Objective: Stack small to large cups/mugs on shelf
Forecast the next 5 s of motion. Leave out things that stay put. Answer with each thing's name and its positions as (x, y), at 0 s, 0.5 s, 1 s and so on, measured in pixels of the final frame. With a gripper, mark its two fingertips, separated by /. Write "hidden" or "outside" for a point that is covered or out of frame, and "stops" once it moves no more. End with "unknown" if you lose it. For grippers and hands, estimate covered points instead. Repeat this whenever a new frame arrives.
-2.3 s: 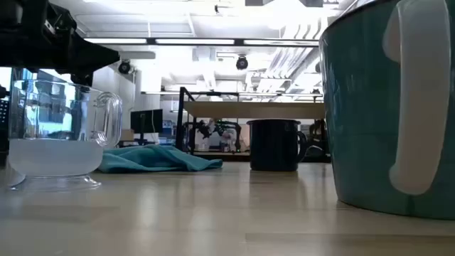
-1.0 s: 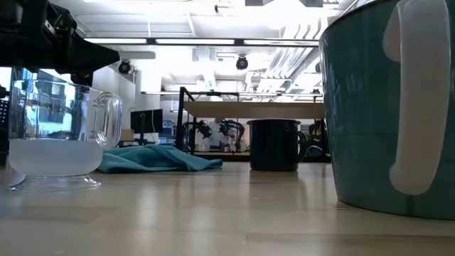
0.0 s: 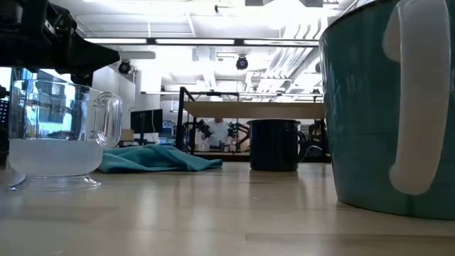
robot's left gripper: (119, 57)/(119, 55) (119, 57)/(119, 55) (119, 57)/(119, 55) (118, 49)/(117, 47) (115, 55)/(114, 52) (115, 56)/(114, 53) (106, 27)/(104, 24) outside (102, 48)/(100, 45) (54, 70)/(54, 67) (45, 74)/(55, 59)
robot's right gripper: (362, 69)/(353, 76) (362, 69)/(353, 77) (362, 69)/(353, 76) (359, 54)/(351, 67) (355, 43)/(349, 58) (363, 65)/(354, 73) (359, 73)/(351, 81) (355, 74)/(349, 82) stops

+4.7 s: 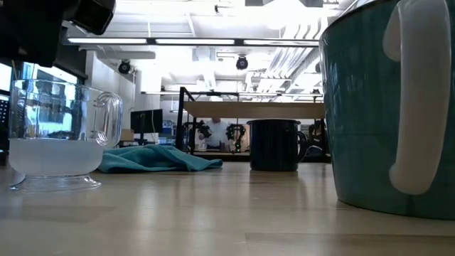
clear glass mug: (60, 134) (60, 134) (60, 134) (60, 134) (60, 134) (60, 134) (60, 134) (60, 134) (57, 129) (47, 114) (68, 99)
robot's left gripper: (54, 69)/(56, 66) (43, 79)/(57, 61) (45, 93)/(56, 80) (35, 100)/(46, 88) (32, 108)/(43, 96) (35, 110)/(45, 98) (35, 110)/(45, 99) (37, 116)/(47, 104) (41, 114)/(46, 108) (45, 111)/(45, 111) (44, 110)/(44, 110)

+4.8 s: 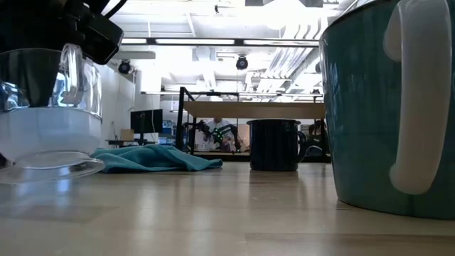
clear glass mug: (48, 114) (98, 76) (144, 42) (164, 33) (165, 36) (172, 32) (179, 28) (185, 27) (187, 32) (191, 38) (198, 43)
robot's left gripper: (46, 111)/(46, 111) (60, 95)/(60, 95) (135, 43)/(135, 43) (149, 36)/(149, 36) (152, 39)/(152, 39) (167, 24)/(167, 24) (172, 22)/(172, 22) (172, 31)/(172, 31) (174, 32)/(174, 32) (180, 34)/(180, 34) (187, 36)/(187, 36)

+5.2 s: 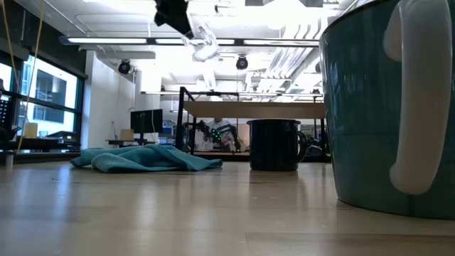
clear glass mug: (201, 45) (213, 51) (212, 67) (212, 75) (211, 83) (210, 84) (210, 85) (209, 86) (211, 86) stops
robot's left gripper: (193, 37)/(193, 37) (205, 43)/(205, 43) (206, 55)/(206, 55) (208, 65)/(208, 65) (206, 72)/(206, 72) (207, 75)/(207, 75) stops

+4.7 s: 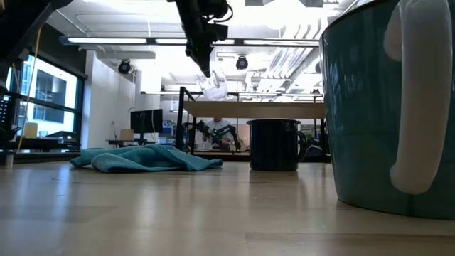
clear glass mug: (213, 85) (213, 85) (214, 85) (215, 86) (216, 87) (218, 88) (219, 88) stops
robot's left gripper: (208, 77)/(208, 77) (208, 77)/(208, 77) (208, 77)/(208, 77) (210, 76)/(210, 76) (209, 76)/(210, 76) (209, 76)/(210, 76) (213, 83)/(215, 83) (217, 87)/(217, 87) (222, 85)/(222, 85) (222, 85)/(221, 85) (226, 81)/(225, 82)

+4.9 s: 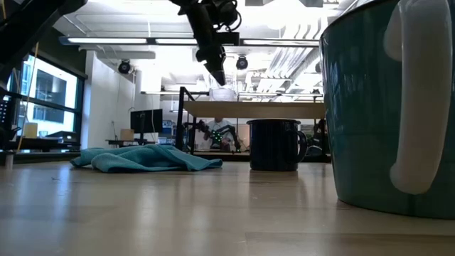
robot's left gripper: (224, 83)/(223, 85) (232, 67)/(233, 67) (224, 71)/(229, 71) (225, 76)/(229, 76) (225, 81)/(230, 81) (228, 81)/(232, 80) (233, 79)/(236, 78) (237, 77)/(240, 76) (241, 75)/(243, 74) (234, 61)/(237, 59) (211, 72)/(216, 69)

